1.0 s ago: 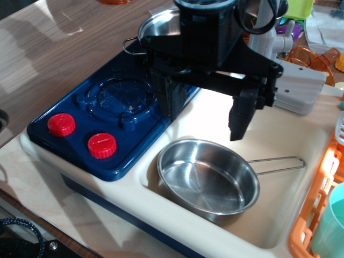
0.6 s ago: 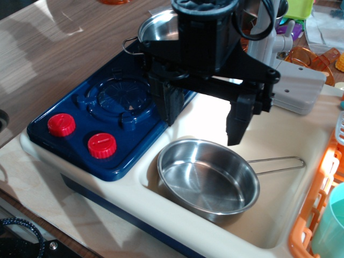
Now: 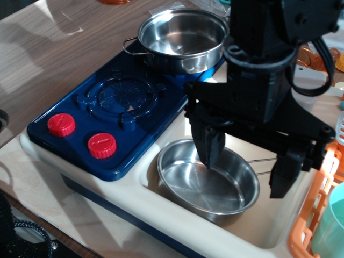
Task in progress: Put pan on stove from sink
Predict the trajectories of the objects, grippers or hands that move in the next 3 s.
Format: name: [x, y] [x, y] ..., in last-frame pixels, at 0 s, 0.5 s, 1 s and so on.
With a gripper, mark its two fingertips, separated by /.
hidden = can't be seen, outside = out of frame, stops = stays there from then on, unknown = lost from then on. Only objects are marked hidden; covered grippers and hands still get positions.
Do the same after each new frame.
steel pan with wire handle: [209, 180] [209, 180] [209, 180] [207, 178] [198, 174] [176, 132] [154, 89]
black robot gripper: [209, 168]/[276, 197] [209, 197]/[271, 228] [201, 213]/[250, 243] [224, 208]/[249, 224] [240, 196]/[249, 202] [213, 163]/[223, 170] [187, 130]/[196, 138]

